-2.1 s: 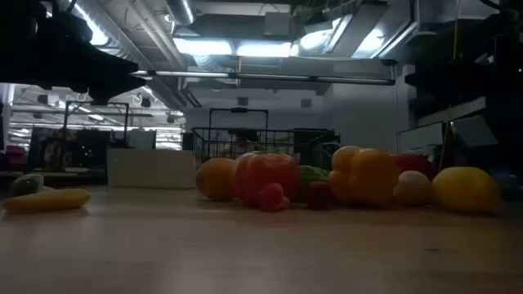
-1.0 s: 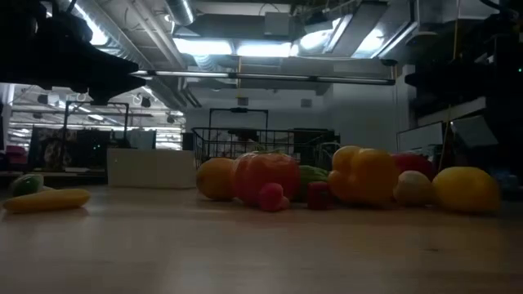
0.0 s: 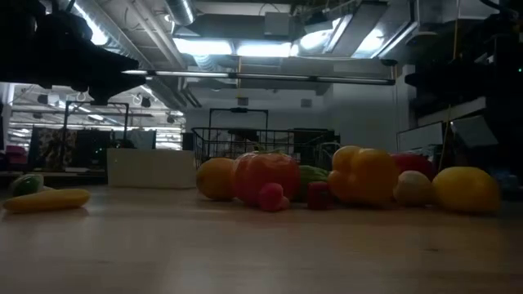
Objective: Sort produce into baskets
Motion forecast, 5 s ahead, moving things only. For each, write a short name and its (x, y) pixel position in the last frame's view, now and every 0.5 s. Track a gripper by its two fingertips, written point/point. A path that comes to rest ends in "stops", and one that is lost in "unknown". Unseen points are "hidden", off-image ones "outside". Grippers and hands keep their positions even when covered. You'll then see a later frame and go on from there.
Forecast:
pale green vegetable: (29, 188) (29, 188) (29, 188) (29, 188) (29, 188) (29, 188) (29, 188) (29, 188) (29, 188) (30, 188) (53, 177)
robot's left gripper: (145, 80)/(138, 66) (145, 83)/(138, 63) (145, 84)/(139, 63) (143, 63)/(137, 39) (128, 87)/(122, 62) (42, 146)/(33, 122) (16, 177)/(17, 165) (20, 190)/(25, 181) (21, 198)/(26, 192) (27, 196)/(30, 193) (53, 185)/(57, 181)

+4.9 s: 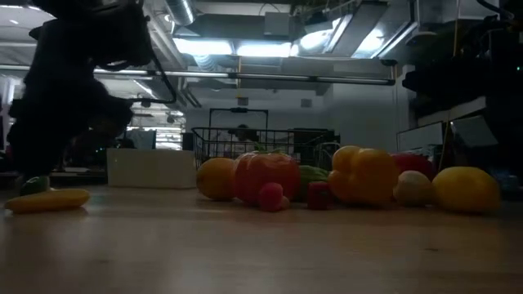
pale green vegetable: (34, 185) (128, 147) (170, 122) (168, 127) hidden hidden hidden hidden hidden hidden hidden
robot's left gripper: (35, 192)/(39, 188) (140, 152)/(145, 145) (178, 124)/(182, 119) (168, 126)/(173, 125) (167, 162)/(171, 162) (166, 171)/(170, 172) (163, 170)/(171, 172) (169, 149)/(176, 151) (163, 131)/(167, 130) (162, 108)/(163, 102) (111, 129)/(104, 123)

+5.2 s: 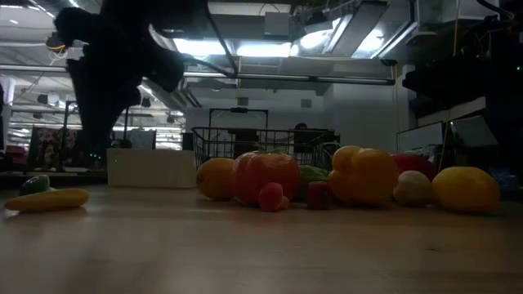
dark green cucumber: (35, 188) (35, 188) (35, 188) (35, 188) (35, 188) (37, 190) (37, 191) (83, 156) (151, 124) (165, 131) (166, 148)
yellow corn cob: (47, 201) (47, 201) (47, 201) (47, 201) (48, 201) (59, 201) stops
robot's left gripper: (99, 141)/(89, 134) (78, 156)/(67, 146) (59, 170)/(57, 164) (40, 183)/(49, 180) (42, 184)/(52, 180) (36, 192)/(45, 191) (38, 192)/(43, 191) (86, 161)/(93, 157) (164, 120)/(171, 115) (173, 125)/(180, 123) (171, 160)/(178, 159)

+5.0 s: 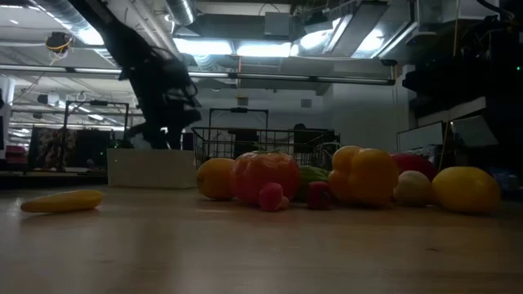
yellow corn cob: (63, 202) (63, 202) (63, 202) (63, 202) (63, 202) (63, 202) (63, 202) (63, 202) (63, 202) (65, 201) (92, 191)
robot's left gripper: (171, 160)/(178, 159) (166, 169)/(173, 168) (163, 169)/(176, 168) (165, 162)/(180, 160) (155, 131)/(168, 125) (134, 121)/(147, 109) (128, 136)/(140, 115) (83, 180)/(90, 166) (73, 206)/(80, 199) (74, 206)/(79, 203) (92, 200)/(95, 197)

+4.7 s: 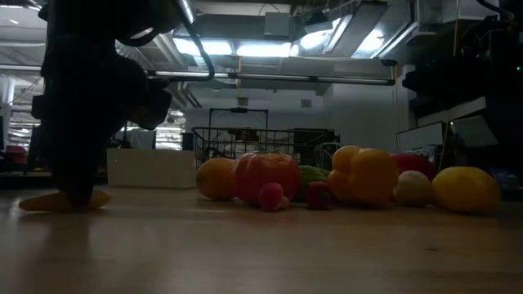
yellow corn cob: (66, 201) (110, 184) (163, 135) (195, 106) hidden hidden hidden hidden hidden hidden hidden
robot's left gripper: (77, 206)/(80, 204) (121, 187)/(125, 183) (183, 130)/(187, 123) (200, 106)/(204, 103) (175, 121)/(179, 121) (166, 156)/(170, 156) (160, 163)/(169, 164) (159, 162)/(172, 164) (165, 160)/(178, 161) stops
robot's right gripper: (410, 72)/(406, 78) (410, 72)/(406, 78) (410, 72)/(406, 78) (410, 72)/(406, 78) (410, 72)/(406, 78) (410, 72)/(406, 78) (410, 72)/(406, 79) (410, 72)/(406, 78) (414, 41)/(411, 50) (403, 48)/(401, 62) (403, 22)/(396, 52)

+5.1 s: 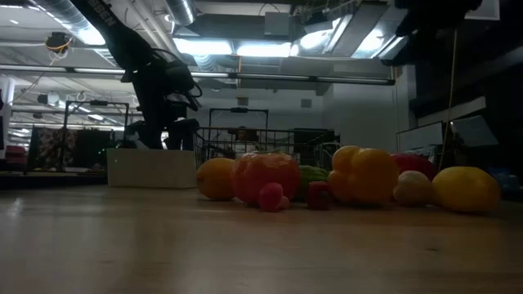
yellow lemon: (466, 190) (466, 190) (466, 190) (466, 190) (466, 190) (466, 190) (461, 170) (429, 134) (380, 119) (371, 126) hidden
robot's right gripper: (400, 23)/(396, 55) (424, 70)/(448, 100) (432, 106)/(466, 125) (439, 136)/(476, 148) (442, 167)/(481, 172) (452, 186)/(486, 185) (469, 177)/(497, 179) (419, 120)/(442, 124) (368, 113)/(384, 117) (360, 128)/(375, 129) (360, 154)/(374, 154)

